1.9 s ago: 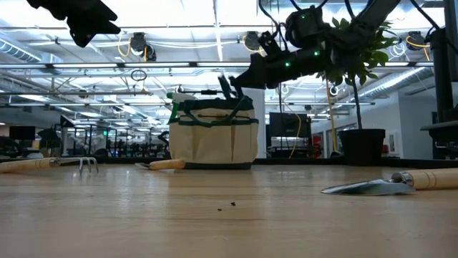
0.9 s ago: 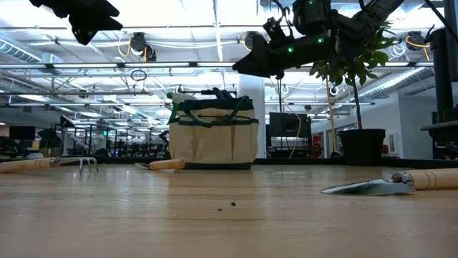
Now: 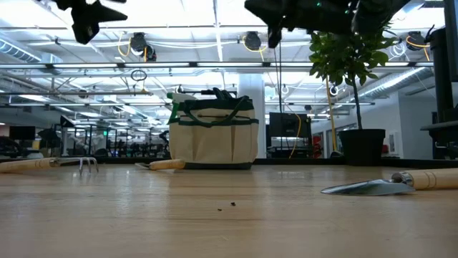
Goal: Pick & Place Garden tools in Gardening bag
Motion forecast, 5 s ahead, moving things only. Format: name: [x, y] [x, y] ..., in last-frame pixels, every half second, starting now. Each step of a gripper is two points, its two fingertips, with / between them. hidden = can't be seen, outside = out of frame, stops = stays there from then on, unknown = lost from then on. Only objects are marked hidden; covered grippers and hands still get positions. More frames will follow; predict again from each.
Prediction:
hand rake with wooden handle: [44, 166] [44, 166] [44, 166] [44, 166] [44, 166] [44, 166] [44, 166] [47, 165] [53, 165] stops
robot's left gripper: [127, 20]/[125, 4] [75, 91]/[88, 80] [52, 110]/[73, 104] [42, 128]/[64, 125] [24, 132]/[50, 132] [26, 133]/[50, 132] [9, 143]/[34, 144] [15, 162]/[39, 161] [30, 158]/[52, 156] [34, 157]/[56, 155] [30, 156]/[52, 154]
robot's right gripper: [246, 2]/[246, 2] outside [266, 2]/[266, 2] [265, 5]/[265, 5] [265, 10]/[265, 10] [265, 9]/[265, 9] [265, 8]/[265, 8] [265, 10]/[265, 10] stops

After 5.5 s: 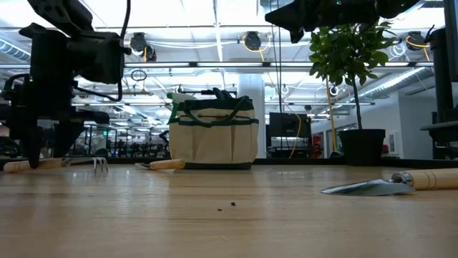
hand rake with wooden handle: [54, 165] [53, 165] [54, 165] [51, 162] [58, 147] [120, 86] [149, 53] [167, 61] [185, 74] [198, 87] [201, 92]
robot's left gripper: [27, 166]/[48, 164] [30, 179]/[53, 176] [41, 177]/[51, 176] [47, 170]/[57, 170] [64, 154]/[74, 153] [137, 94]/[142, 89] [164, 42]/[167, 37] [192, 48]/[196, 44] [205, 72]/[209, 70] [206, 86]/[211, 85] [209, 88]/[213, 86]
robot's right gripper: [266, 15]/[266, 15] [266, 17]/[266, 17] [266, 18]/[266, 18] [266, 18]/[266, 18] [265, 22]/[265, 22] [265, 22]/[265, 22] [265, 22]/[265, 22] [266, 24]/[266, 24] stops

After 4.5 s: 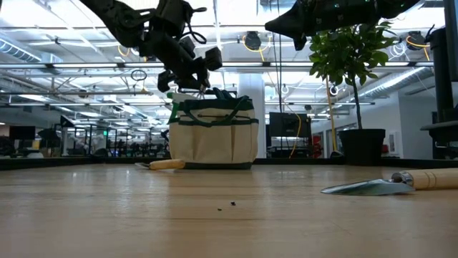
robot's left gripper: [206, 86]/[210, 84] [209, 88]/[214, 86] [212, 102]/[217, 100] [214, 99]/[221, 97] [211, 94]/[223, 92] [196, 62]/[207, 61] [162, 84]/[168, 85] [159, 95]/[155, 100] [178, 130]/[164, 140] [187, 143]/[172, 153] [187, 149]/[172, 156]

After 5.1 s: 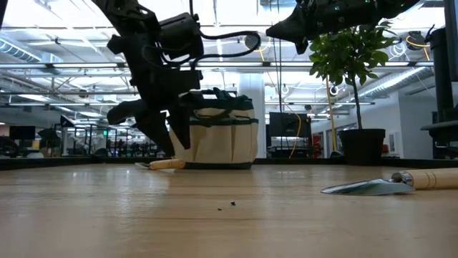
narrow trowel with wooden handle: [161, 165] [157, 165] [153, 165] [150, 166] [150, 165] [150, 165] [149, 166] [155, 125] [173, 103] [192, 81] [210, 58]
robot's left gripper: [187, 149]/[172, 156] [184, 174]/[168, 180] [177, 177]/[172, 180] [181, 173]/[174, 177] [177, 165]/[162, 172] [179, 165]/[168, 171] [177, 170]/[174, 172] [188, 117]/[186, 117] [209, 33]/[209, 30] [211, 16]/[212, 13] [218, 36]/[219, 33]

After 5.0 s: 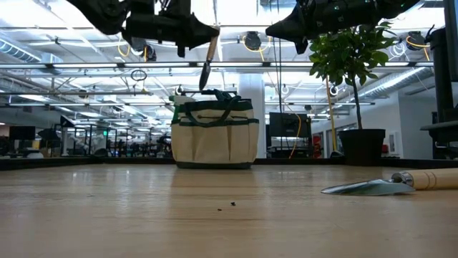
narrow trowel with wooden handle: [210, 58] [213, 69] [216, 80] [218, 86] [218, 88] [219, 92] [219, 93] [219, 94] [219, 96] [216, 99] [215, 108]
robot's left gripper: [218, 36]/[219, 33] [222, 48]/[222, 45] [225, 59]/[225, 56] [228, 66]/[228, 63] [228, 68]/[228, 64] [226, 77]/[228, 71] [225, 74]/[227, 66] [227, 73]/[230, 66] [228, 72]/[229, 70] [224, 75]/[225, 73] [220, 82]/[221, 80]

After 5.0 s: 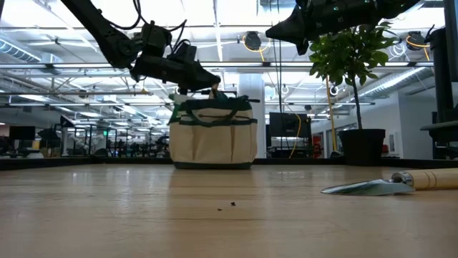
robot's left gripper: [220, 82]/[221, 80] [217, 72]/[219, 66] [195, 56]/[196, 48] [161, 52]/[162, 43] [149, 49]/[149, 41] stops
robot's right gripper: [266, 32]/[266, 32] [266, 32]/[266, 32] [268, 25]/[268, 25] [306, 18]/[306, 18] [447, 13]/[447, 13] outside outside outside outside outside outside

